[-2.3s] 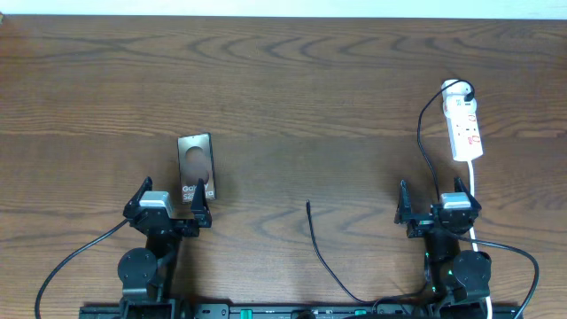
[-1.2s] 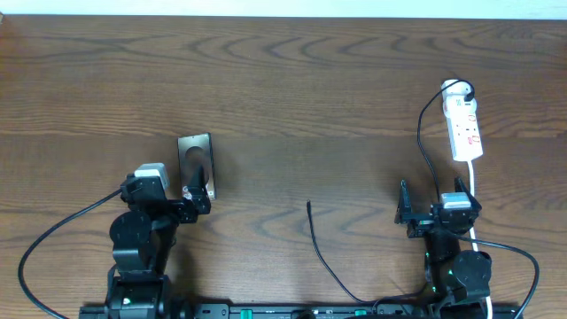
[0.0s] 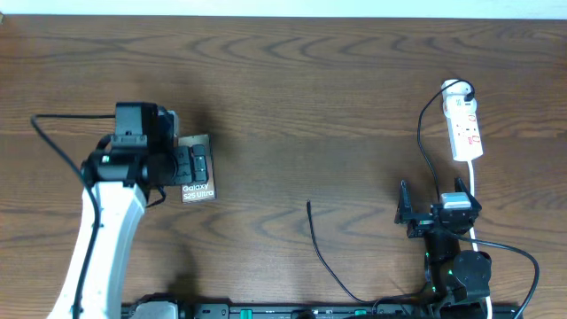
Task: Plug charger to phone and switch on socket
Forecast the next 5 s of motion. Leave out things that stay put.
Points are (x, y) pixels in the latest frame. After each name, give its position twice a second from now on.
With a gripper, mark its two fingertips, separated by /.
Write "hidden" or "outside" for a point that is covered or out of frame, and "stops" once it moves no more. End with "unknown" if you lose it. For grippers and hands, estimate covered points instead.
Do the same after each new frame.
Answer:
robot's left gripper: (159, 168)/(204, 164) (165, 169)/(208, 165) (166, 165)/(209, 159) (170, 169)/(212, 161) (169, 171)/(211, 163) (173, 176)/(214, 168) (175, 165)/(214, 157) (174, 166)/(213, 159) (176, 168)/(215, 162) (178, 167)/(218, 163) (179, 174)/(218, 169)

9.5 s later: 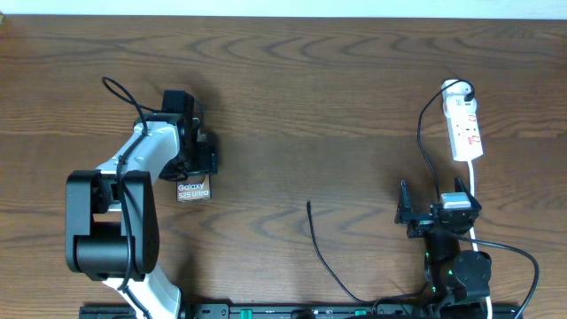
robot's left gripper: (179, 173)/(211, 170) (181, 173)/(209, 170) (181, 173)/(210, 170) (181, 173)/(210, 170) (181, 173)/(210, 170) (181, 172)/(210, 170) (186, 174)/(214, 171) (187, 171)/(215, 168) (191, 172)/(219, 169) (190, 174)/(218, 171) (186, 175)/(215, 172)

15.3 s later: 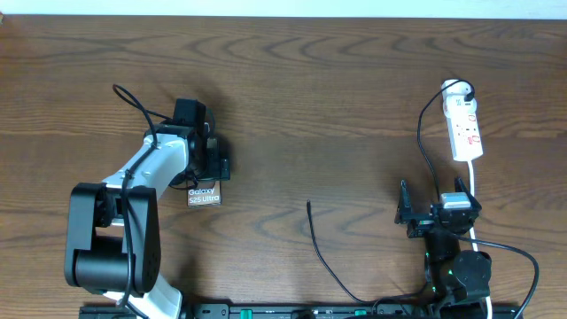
robot's right gripper: (404, 182)/(453, 179) (403, 182)/(453, 179) (404, 182)/(453, 179) (403, 182)/(453, 179) (403, 182)/(453, 179) (403, 182)/(453, 179) (395, 185)/(444, 178) (390, 186)/(438, 178) stops

